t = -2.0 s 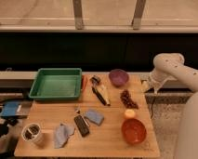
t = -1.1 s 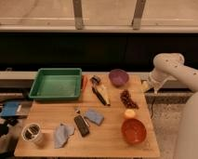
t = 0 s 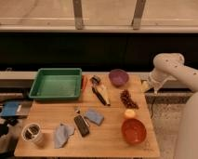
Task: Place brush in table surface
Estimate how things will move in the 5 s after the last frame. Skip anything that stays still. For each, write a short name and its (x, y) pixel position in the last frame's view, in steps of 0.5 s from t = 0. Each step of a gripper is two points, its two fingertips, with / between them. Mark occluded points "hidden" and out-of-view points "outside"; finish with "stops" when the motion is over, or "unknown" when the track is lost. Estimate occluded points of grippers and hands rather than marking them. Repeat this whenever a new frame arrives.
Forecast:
robot's right gripper: (143, 92)/(158, 89) (135, 89)/(150, 86) (118, 86)/(130, 80) (111, 86)/(121, 78) (111, 86)/(121, 78) (97, 87)/(105, 78) (94, 90)/(102, 80) (94, 91)/(102, 83) (94, 91)/(101, 84) (91, 95)/(97, 87) (90, 97)/(96, 88)

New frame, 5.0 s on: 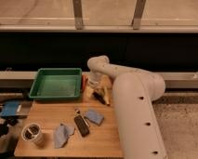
black-handled dish brush: (96, 91) (96, 91) (95, 90) (95, 89) (95, 85) (100, 75) (103, 69) (104, 70) (103, 74) (101, 80) (99, 87)
robot's right gripper: (90, 97)/(96, 88) (90, 97)/(96, 88) (93, 93)/(96, 90) (94, 92)/(95, 91) (95, 89)/(95, 88) (99, 79)/(100, 78) (103, 73)/(103, 73) (104, 74)/(105, 73) (103, 76)/(104, 76) (101, 83)/(102, 82) (99, 90)/(99, 90)

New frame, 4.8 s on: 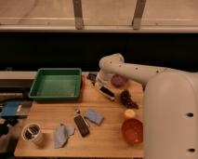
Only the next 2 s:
black-handled dish brush: (100, 85) (98, 90) (97, 92) (97, 93) (98, 94)
robot's right gripper: (100, 87)/(100, 87) (96, 93)/(97, 92) (93, 99)/(99, 91) (92, 100)/(101, 89) (93, 95)/(103, 84)

